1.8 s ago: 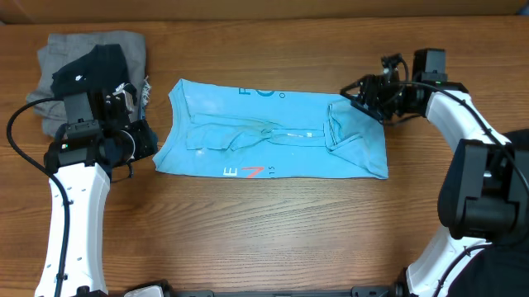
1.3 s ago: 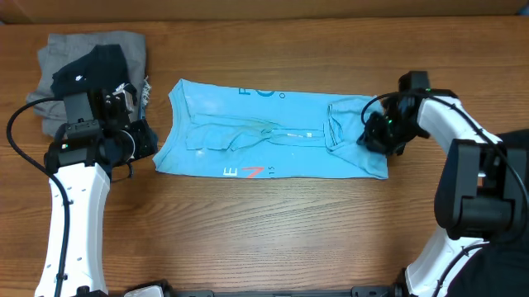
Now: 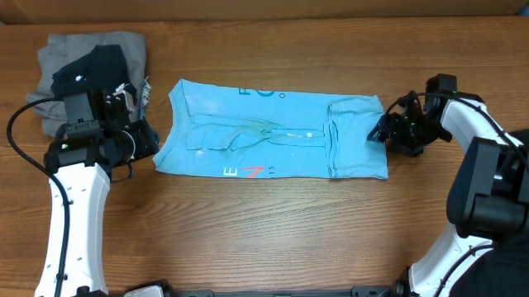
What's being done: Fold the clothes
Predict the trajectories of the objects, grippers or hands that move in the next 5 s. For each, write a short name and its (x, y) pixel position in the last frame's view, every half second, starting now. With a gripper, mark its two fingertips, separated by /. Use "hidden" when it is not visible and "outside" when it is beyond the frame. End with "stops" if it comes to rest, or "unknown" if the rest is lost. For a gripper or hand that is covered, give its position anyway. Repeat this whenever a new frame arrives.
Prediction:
light blue printed T-shirt: (273, 133) (291, 133) (298, 133) (291, 133) stops
robot's right gripper: (368, 140)/(387, 149) (364, 147)/(364, 147) (400, 116)/(400, 116) (340, 122)/(342, 122) (401, 122)/(402, 122) (393, 122)/(393, 122) (318, 134)/(337, 130) (357, 116)/(388, 123) (341, 106)/(346, 109) (327, 94)/(337, 103) (323, 148)/(340, 152)

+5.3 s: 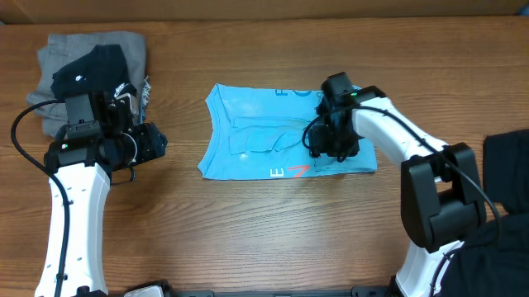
light blue printed T-shirt: (289, 132) (289, 132) (289, 132) (289, 132) (289, 132) (291, 132) (293, 139) (254, 142) (229, 144) (246, 147) (255, 145)
robot's left gripper: (146, 147)/(165, 140) (146, 147)/(165, 140) (145, 145)/(165, 137) (163, 140)/(188, 135) (204, 140)/(228, 137) (222, 128)/(245, 126) (241, 134)/(241, 134) (179, 142)/(180, 142) (215, 106)/(215, 106) (265, 130)/(284, 134) (224, 115)/(235, 116)
robot's right gripper: (312, 156)/(333, 155) (340, 157)/(343, 157) (337, 150)/(342, 150) (344, 125)/(356, 128) (347, 120)/(358, 125) (343, 122)/(353, 126) stops

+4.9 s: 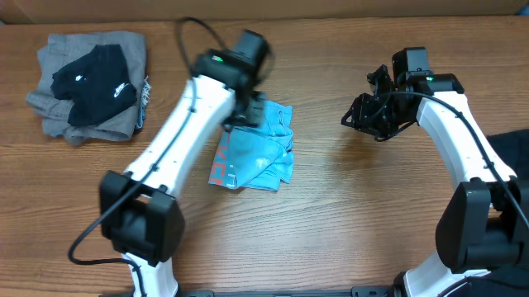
light blue printed T-shirt: (255, 145) (255, 145) (281, 155) (281, 155) (280, 155) (281, 155) (288, 157) stops
robot's left gripper: (232, 118)/(250, 119) (234, 142)/(234, 142) (275, 160)/(277, 160) (241, 131)/(246, 131) (193, 125)/(201, 123) (195, 124)/(203, 123) (193, 125)/(204, 123) (200, 126)/(213, 124) (204, 127)/(219, 125) (210, 141)/(232, 139) (225, 156)/(245, 153)
robot's right gripper: (342, 123)/(354, 128) (338, 124)/(350, 127) (339, 123)/(352, 127) (293, 139)/(309, 137) (276, 154)/(291, 147) (314, 156)/(318, 155) (314, 134)/(340, 134) (289, 127)/(313, 124) (307, 108)/(318, 107) (308, 126)/(318, 127) (285, 121)/(292, 119)

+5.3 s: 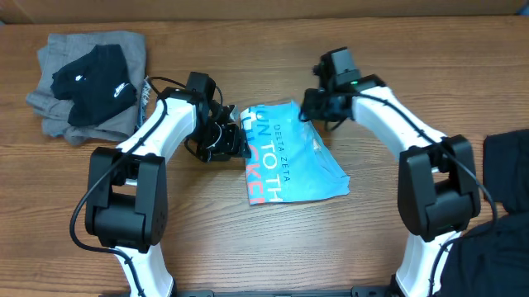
light blue printed T-shirt: (288, 157) (289, 157) (292, 156) (293, 159) (238, 125) (126, 59) (94, 91) stops
robot's left gripper: (230, 158)/(251, 155) (230, 144)/(259, 140) (243, 156)/(271, 150) (283, 154)/(285, 154) (232, 108)/(234, 107) (91, 59)/(96, 55) (9, 115)/(38, 83) (32, 90)/(91, 80) (61, 157)/(132, 162) (58, 156)/(130, 159) (58, 154)/(130, 158)
robot's right gripper: (304, 113)/(317, 114) (302, 150)/(319, 151) (293, 168)/(309, 169) (298, 171)/(309, 172) (306, 144)/(321, 145) (310, 144)/(324, 145) (310, 145)/(325, 147) (313, 91)/(335, 90) (328, 95)/(367, 82) (328, 117)/(366, 105) (339, 92)/(384, 73)

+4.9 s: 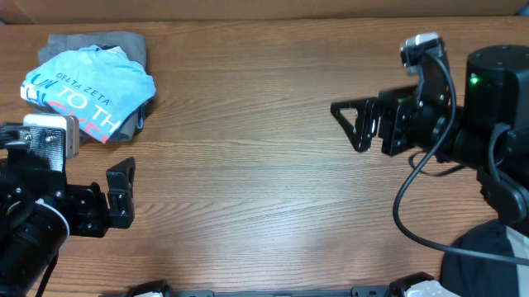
robot's left gripper: (58, 154)/(130, 158) (59, 154)/(130, 158) (59, 154)/(130, 157) (59, 153)/(130, 157) (59, 153)/(130, 157) (59, 153)/(130, 157) (55, 126)/(127, 132) (133, 130)/(187, 149) (158, 170)/(203, 186) (163, 169)/(207, 185) (164, 170)/(207, 186)
robot's right gripper: (337, 104)/(381, 89) (351, 132)/(398, 105) (364, 170)/(410, 151) (351, 180)/(392, 160) (350, 183)/(389, 166) stops

